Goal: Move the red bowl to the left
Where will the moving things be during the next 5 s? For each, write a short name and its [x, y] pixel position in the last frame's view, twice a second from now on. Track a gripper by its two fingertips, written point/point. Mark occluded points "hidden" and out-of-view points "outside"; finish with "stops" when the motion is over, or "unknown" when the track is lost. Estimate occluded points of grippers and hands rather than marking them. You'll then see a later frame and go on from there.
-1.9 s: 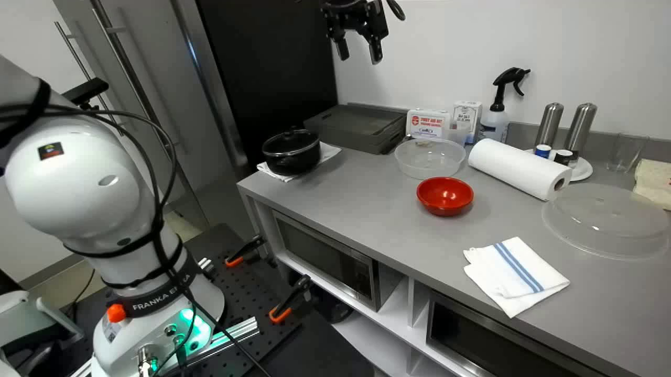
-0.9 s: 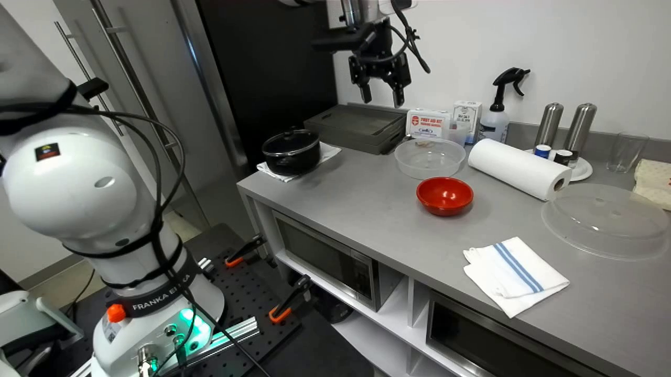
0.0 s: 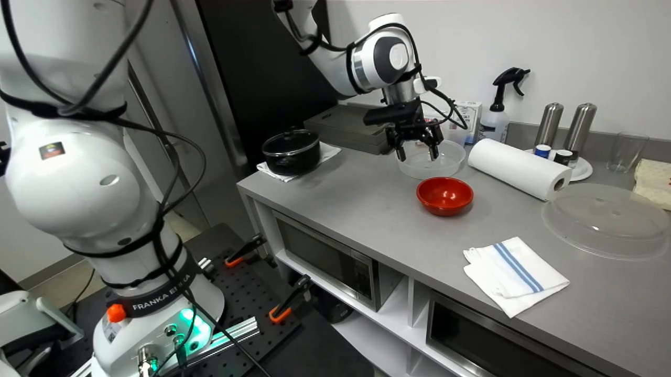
red bowl: [445, 196] [445, 196] [445, 196] [445, 196] [445, 196] [445, 196] [447, 196] [448, 195] [435, 189] [423, 183] [408, 180]
gripper: [434, 159]/[405, 160] [439, 165]/[411, 168] [449, 173]/[422, 175] [448, 178]/[421, 179] [445, 179]/[419, 180] [443, 186]/[417, 187] [437, 189]/[423, 189] [431, 189]/[425, 189] [421, 185]/[416, 185] [405, 181]/[403, 182] [388, 180]/[386, 181]

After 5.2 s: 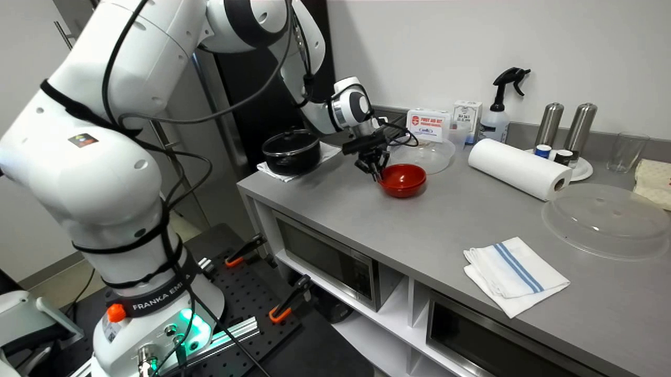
red bowl: [402, 180] [387, 179] [376, 176] [365, 172] [356, 167] [353, 164] [351, 161] [350, 159] [353, 155] stops
gripper: [382, 180]/[379, 181] [367, 181]/[364, 182] [359, 178]/[357, 179] [348, 175]/[345, 176] [340, 169]/[337, 171] [337, 166]/[335, 167] [336, 167]/[334, 168] [336, 164]/[334, 165] [338, 159]/[337, 161] [343, 155]/[341, 157] [347, 153]/[342, 158]

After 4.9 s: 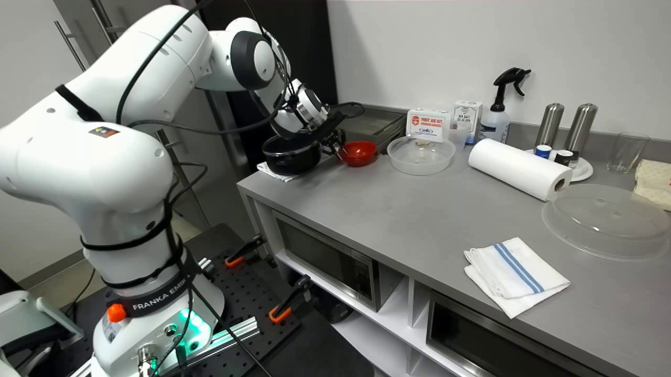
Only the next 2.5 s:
gripper: [346, 153]/[342, 158] [351, 146]/[338, 158] [351, 142]/[337, 157] [351, 138]/[336, 152] [353, 130]/[338, 145] [359, 118]/[342, 134]

